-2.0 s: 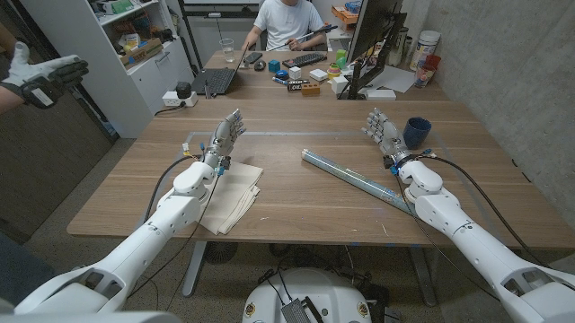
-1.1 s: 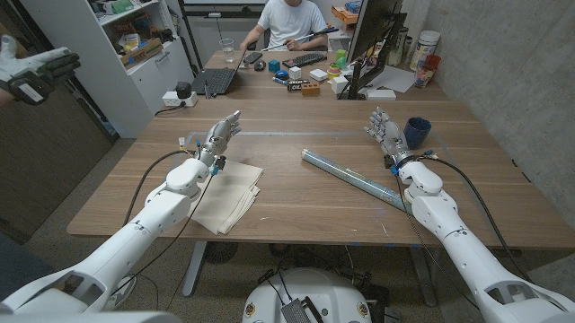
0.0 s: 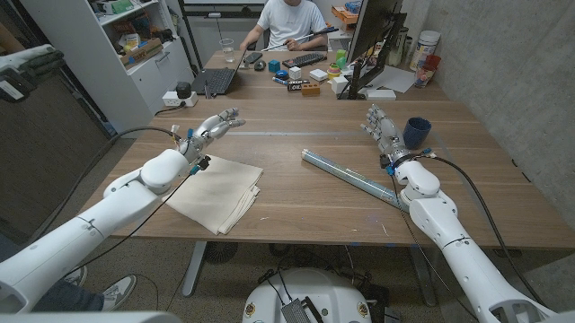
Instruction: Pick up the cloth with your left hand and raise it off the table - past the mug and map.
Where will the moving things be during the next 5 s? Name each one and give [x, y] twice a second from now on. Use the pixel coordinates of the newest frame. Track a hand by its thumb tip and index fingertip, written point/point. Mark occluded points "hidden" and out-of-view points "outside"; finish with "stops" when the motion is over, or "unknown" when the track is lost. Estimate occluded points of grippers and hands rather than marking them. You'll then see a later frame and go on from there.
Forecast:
left robot hand: [245, 122]/[238, 110] [250, 133]/[245, 114] [250, 141]/[251, 119] [250, 149]/[256, 124] [245, 158]/[256, 132] [241, 174]/[254, 146] [241, 186]/[254, 157] [240, 197]/[255, 165] [237, 210]/[252, 175] [231, 223]/[246, 189] [225, 229]/[239, 194]
gloved human hand: [0, 47]/[52, 47] [0, 52]/[46, 48] [0, 54]/[45, 47] [0, 56]/[43, 47] [0, 55]/[45, 47] [0, 53]/[45, 45] [0, 49]/[43, 41] [0, 47]/[42, 39] [0, 48]/[43, 41] [0, 51]/[47, 45] [0, 53]/[48, 48]

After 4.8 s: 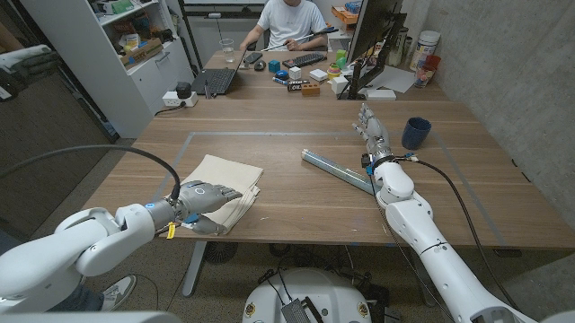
left robot hand: [227, 230]/[243, 195] [222, 228]/[235, 193] [221, 228]/[231, 193] [223, 230]/[232, 195] [223, 231]/[232, 197] [225, 233]/[231, 200] [226, 235]/[231, 203] [224, 235]/[226, 204] [219, 232]/[221, 202] stops
right robot hand: [352, 125]/[364, 104] [354, 127]/[366, 107] [355, 128]/[367, 109] [355, 129]/[368, 109] [356, 131]/[369, 111] [356, 133]/[369, 112] [356, 134]/[370, 114] stops
gloved human hand: [0, 53]/[48, 47] [0, 53]/[49, 49] [0, 54]/[50, 51] [0, 55]/[50, 53] [0, 55]/[50, 54] [0, 55]/[51, 55] [0, 56]/[51, 56] [0, 57]/[53, 59] [0, 55]/[53, 59] [0, 52]/[55, 60] [1, 49]/[57, 61]

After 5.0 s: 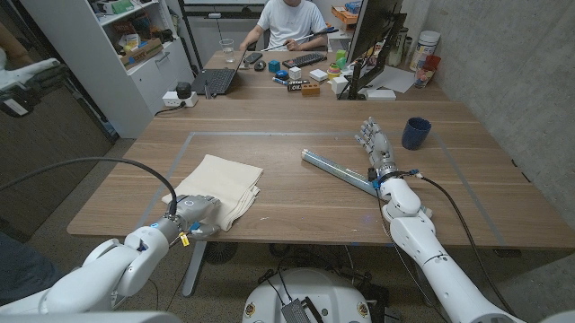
cream folded cloth: [216, 190] [216, 189] [213, 190] [217, 194] [220, 196] [222, 194] [223, 193] [222, 191] [218, 188] [214, 178] [209, 159]
left robot hand: [218, 228]/[220, 203] [215, 223]/[218, 205] [210, 219]/[217, 205] [210, 216]/[217, 204] [210, 210]/[217, 201] [210, 202]/[217, 194] [209, 193]/[217, 185] [209, 183]/[217, 176] [208, 172]/[218, 164] [207, 157]/[218, 150] [203, 136]/[214, 129]
right robot hand: [355, 136]/[370, 118] [353, 136]/[369, 118] [354, 136]/[370, 118] [355, 136]/[371, 118] [356, 135]/[372, 117] [356, 131]/[373, 113] [357, 129]/[374, 110] [358, 126]/[375, 107] stops
gloved human hand: [1, 49]/[57, 61] [3, 48]/[60, 60] [3, 49]/[60, 62] [1, 50]/[59, 61] [0, 50]/[56, 58] [0, 49]/[53, 52] [0, 49]/[49, 49] [0, 51]/[44, 46] [0, 51]/[41, 44] stops

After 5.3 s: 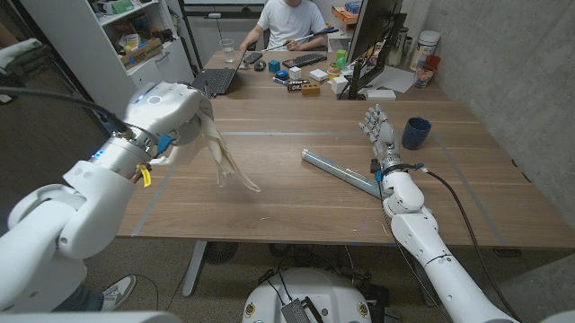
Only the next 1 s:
cream folded cloth: [206, 146] [200, 125] [196, 109]
left robot hand: [200, 122]/[211, 114] [191, 98]/[204, 88] [184, 79]/[198, 67]

